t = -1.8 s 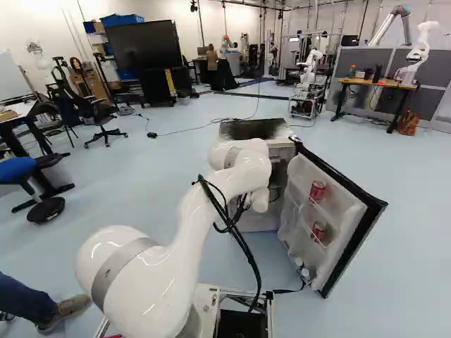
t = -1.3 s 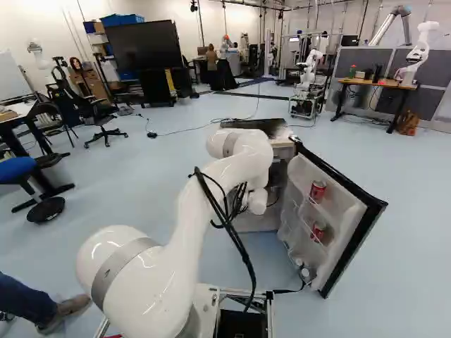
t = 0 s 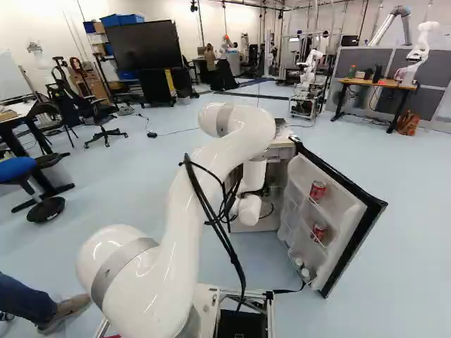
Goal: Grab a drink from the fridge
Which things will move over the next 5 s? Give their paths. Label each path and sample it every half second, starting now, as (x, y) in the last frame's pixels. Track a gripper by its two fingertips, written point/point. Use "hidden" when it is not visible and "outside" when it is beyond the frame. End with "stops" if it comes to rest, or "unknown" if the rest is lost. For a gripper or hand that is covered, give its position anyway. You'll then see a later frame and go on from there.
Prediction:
red soda can: hidden (256, 187) (254, 186) (252, 183) (252, 178) (251, 173) (250, 167) (250, 161) (250, 155) (251, 148) (251, 141)
black two-finger gripper: (252, 182)/(264, 182) (251, 186)/(263, 186) (248, 186)/(261, 187) (246, 182)/(259, 184) (245, 177)/(258, 179) (244, 172)/(258, 173) (243, 166)/(257, 167) (243, 161)/(257, 162) (243, 154)/(257, 156) (244, 147)/(258, 149) (244, 141)/(259, 142)

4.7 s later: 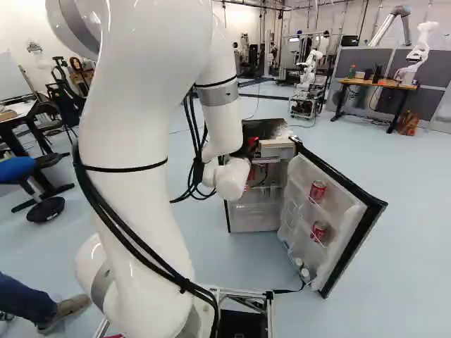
red soda can: (251, 145) (252, 139) (253, 134) stops
black two-finger gripper: (244, 144)/(258, 146) (245, 138)/(259, 140) (246, 134)/(260, 135) (246, 130)/(260, 132) (247, 128)/(261, 129) (247, 127)/(260, 128) (247, 129)/(260, 130) (243, 127)/(263, 129) (240, 126)/(265, 127) (240, 125)/(266, 126) (241, 123)/(268, 125)

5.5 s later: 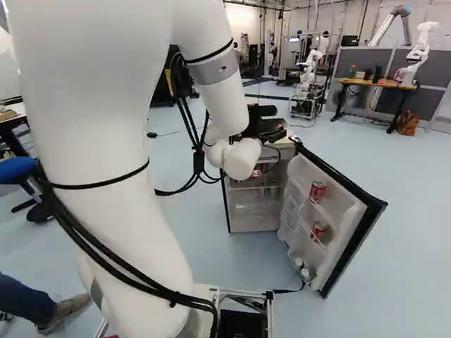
black two-finger gripper: (251, 125)/(280, 127) (262, 126)/(294, 129) (275, 125)/(310, 128) (289, 126)/(325, 130) (305, 126)/(344, 132) (316, 128)/(356, 137) (324, 131)/(364, 143) (328, 136)/(366, 151) (332, 141)/(368, 158) (334, 148)/(368, 167) (333, 158)/(368, 177)

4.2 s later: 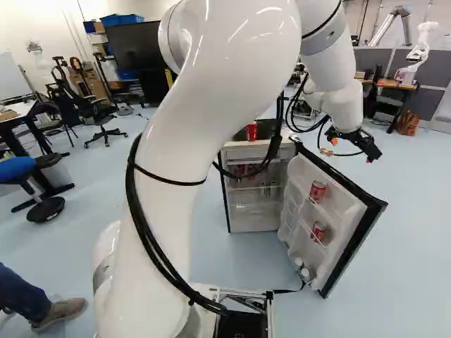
black mini fridge door: (327, 216) (327, 216) (327, 216) (324, 217) (317, 219) (307, 222) (291, 222) (280, 220) (273, 217) (269, 214) (268, 211)
black two-finger gripper: (334, 143)/(369, 161) (333, 152)/(368, 171) (332, 161)/(367, 181) (331, 170)/(366, 191) (328, 176)/(362, 201) (325, 183)/(360, 210) (325, 189)/(363, 215) (323, 197)/(366, 218) (319, 203)/(366, 216) (310, 204)/(358, 209) (296, 203)/(342, 200)

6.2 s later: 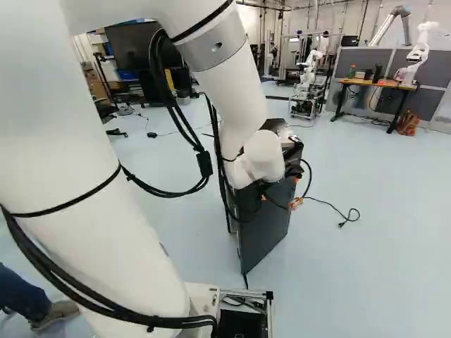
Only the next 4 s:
black mini fridge door: (266, 206) (266, 206) (266, 206) (265, 205) (264, 203) (263, 202) (262, 200) stops
black two-finger gripper: (263, 199)/(296, 181) (254, 196)/(285, 177) (248, 195)/(277, 175) (246, 193)/(273, 172) (243, 189)/(270, 168) (242, 185)/(269, 165) (241, 181)/(269, 163) (241, 179)/(270, 165) (240, 180)/(271, 168)

